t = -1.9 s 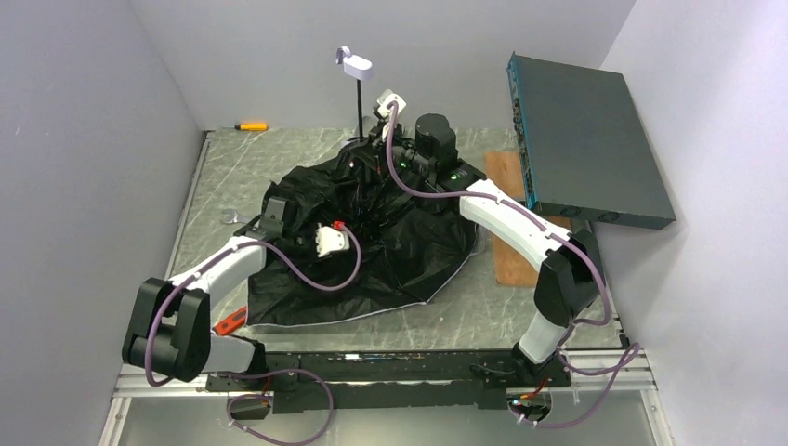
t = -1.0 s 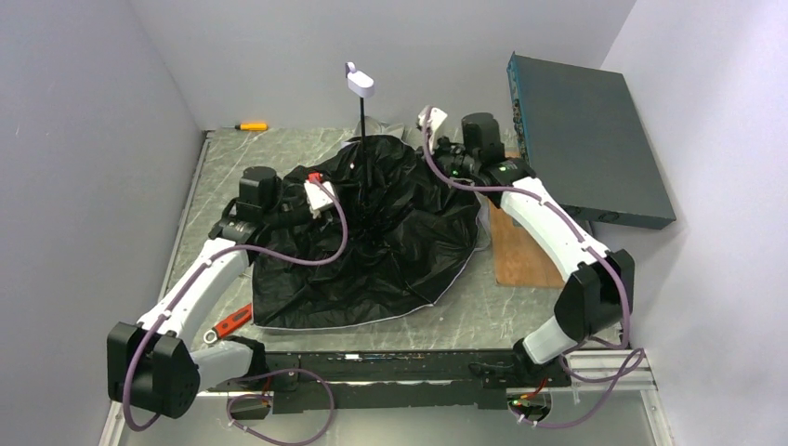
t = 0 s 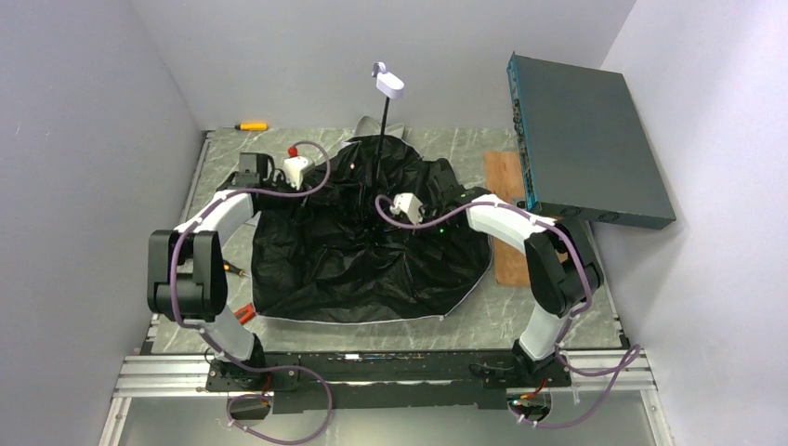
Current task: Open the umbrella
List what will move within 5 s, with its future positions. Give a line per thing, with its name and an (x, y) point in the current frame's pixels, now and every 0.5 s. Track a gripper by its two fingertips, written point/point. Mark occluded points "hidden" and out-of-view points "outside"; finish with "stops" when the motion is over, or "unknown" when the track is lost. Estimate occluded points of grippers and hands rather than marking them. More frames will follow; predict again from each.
black and white umbrella: (367, 235) (361, 233) (354, 231) (352, 229) (354, 226) (354, 224) (351, 221) stops
robot's left gripper: (302, 208)/(314, 216) (343, 192)/(351, 195) (318, 211)/(329, 208) (328, 188)/(338, 190) (349, 191)/(358, 190) (336, 199)/(351, 194) (300, 164)/(318, 160) (293, 172)/(315, 193) (300, 172)/(321, 195) (309, 181)/(328, 205) (330, 171)/(345, 192)
robot's right gripper: (423, 257)/(429, 235) (396, 232)/(401, 218) (411, 273)/(413, 263) (400, 234)/(405, 218) (376, 209)/(382, 200) (407, 233)/(416, 223) (397, 214)/(409, 197) (364, 163)/(378, 138) (319, 157)/(330, 137) (325, 150)/(325, 149) (323, 147)/(324, 146)

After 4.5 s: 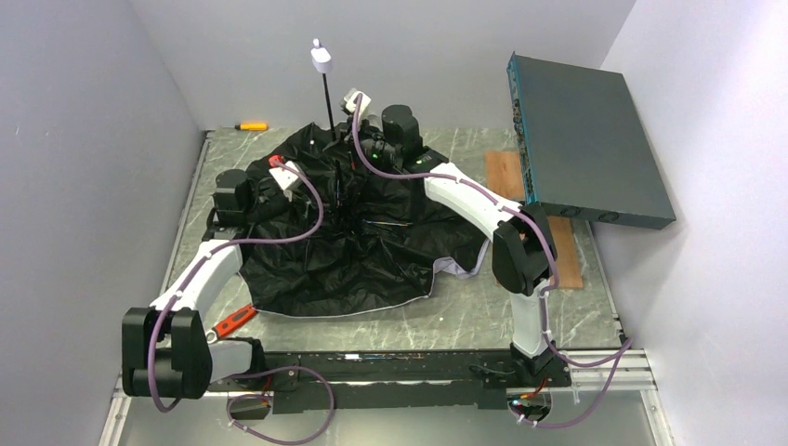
black and white umbrella: (350, 219) (348, 219) (346, 218) (345, 211) (337, 205) (309, 205) (273, 194) (237, 173) (207, 151) (184, 133) (180, 131)
robot's left gripper: (311, 181)/(329, 205) (330, 170)/(345, 190) (333, 173)/(344, 185) (333, 161)/(345, 175) (329, 155)/(344, 173) (324, 163)/(337, 178) (314, 161)/(318, 165) (296, 144)/(297, 146) (279, 118)/(280, 120) (263, 103)/(263, 105) (254, 92)/(254, 94)
robot's right gripper: (325, 150)/(325, 149) (323, 146)/(324, 145) (324, 142)/(325, 141) (326, 127)/(328, 126) (324, 121)/(325, 120) (318, 119)/(319, 118) (313, 111)/(314, 110) (338, 123)/(355, 96) (399, 143)/(424, 123) (410, 127)/(427, 102) (371, 204)/(380, 178)

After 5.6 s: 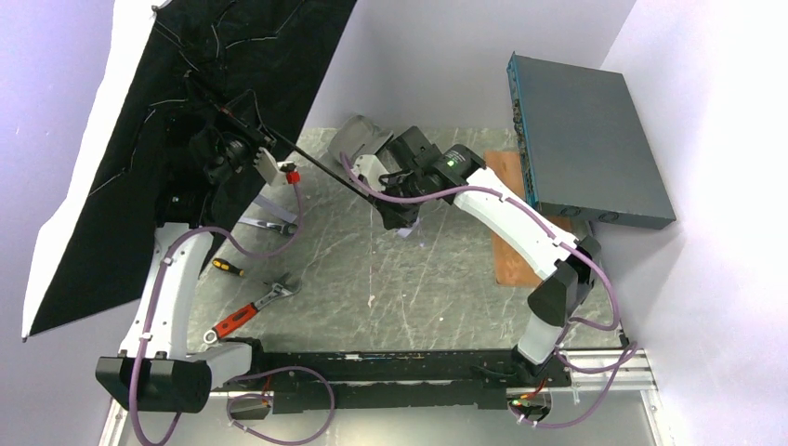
black and white umbrella: (182, 129) (214, 127) (224, 115) (224, 117) (217, 126) (237, 122) (299, 83) (362, 44) (350, 48) (378, 48) (398, 55)
robot's left gripper: (249, 93)/(249, 95) (255, 92)/(254, 95) (252, 64)/(251, 69) (246, 77)/(245, 83) (239, 55)/(237, 64) (251, 84)/(245, 104) (273, 105)/(276, 135) (273, 124)/(300, 164) (249, 158)/(283, 191) (240, 187)/(273, 212) (255, 183)/(283, 204)
robot's right gripper: (388, 228)/(388, 226) (392, 227)/(393, 225) (386, 213)/(387, 211) (385, 214)/(386, 212) (378, 208)/(379, 205) (373, 230)/(373, 228) (356, 203)/(357, 202) (365, 186)/(366, 185) (379, 171)/(381, 170) (397, 172)/(398, 172) (404, 183)/(406, 183)

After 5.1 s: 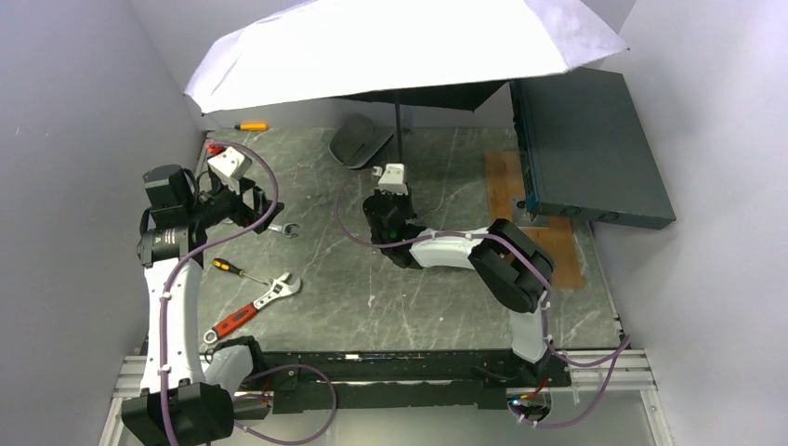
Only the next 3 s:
black and white umbrella: (400, 57) (380, 79) (375, 91) (379, 94) stops
robot's left gripper: (255, 183)/(283, 204) (256, 189)/(283, 210) (272, 233)/(287, 268) (290, 260)/(294, 298) (287, 268)/(292, 305) (256, 249)/(280, 279) (230, 243)/(266, 263)
robot's right gripper: (407, 188)/(409, 188) (396, 191)/(398, 190) (397, 201)/(399, 201) (379, 205)/(404, 203) (377, 226)/(409, 210) (396, 244)/(423, 217) (431, 263)/(452, 229)

